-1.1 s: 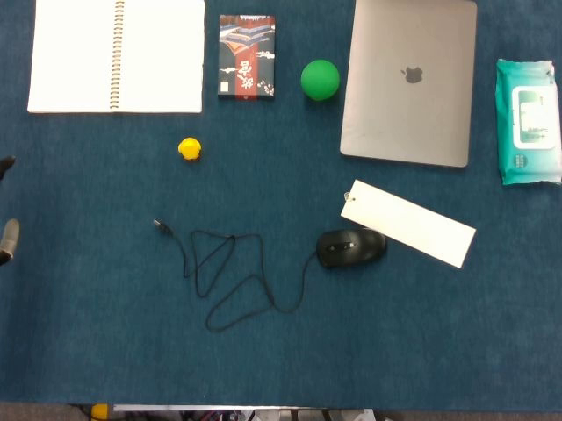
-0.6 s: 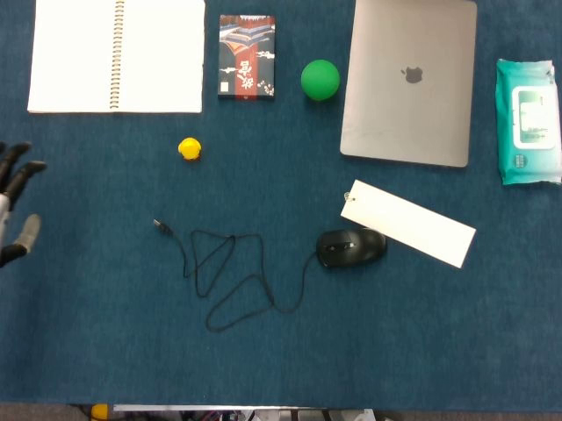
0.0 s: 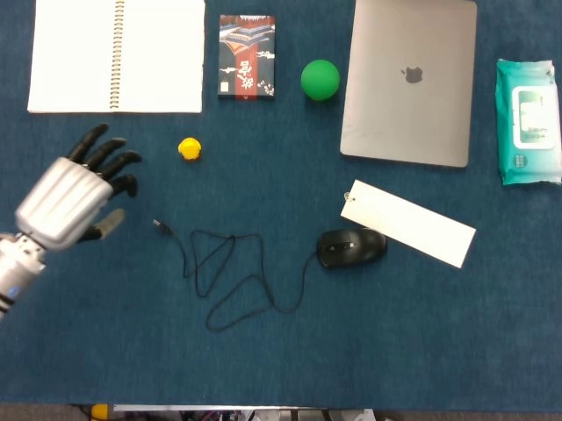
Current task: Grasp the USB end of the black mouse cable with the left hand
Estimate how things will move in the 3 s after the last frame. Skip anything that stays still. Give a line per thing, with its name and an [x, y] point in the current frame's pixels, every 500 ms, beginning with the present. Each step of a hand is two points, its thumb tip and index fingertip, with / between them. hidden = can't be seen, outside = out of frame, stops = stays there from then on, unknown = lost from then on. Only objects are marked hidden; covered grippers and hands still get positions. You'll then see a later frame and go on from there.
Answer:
five-fingered robot hand: [120, 213]/[133, 193] [151, 230]/[160, 215] [156, 234]/[164, 223] [160, 235]/[165, 225] [160, 235]/[164, 225] [162, 236]/[165, 229] [165, 229]/[167, 222]

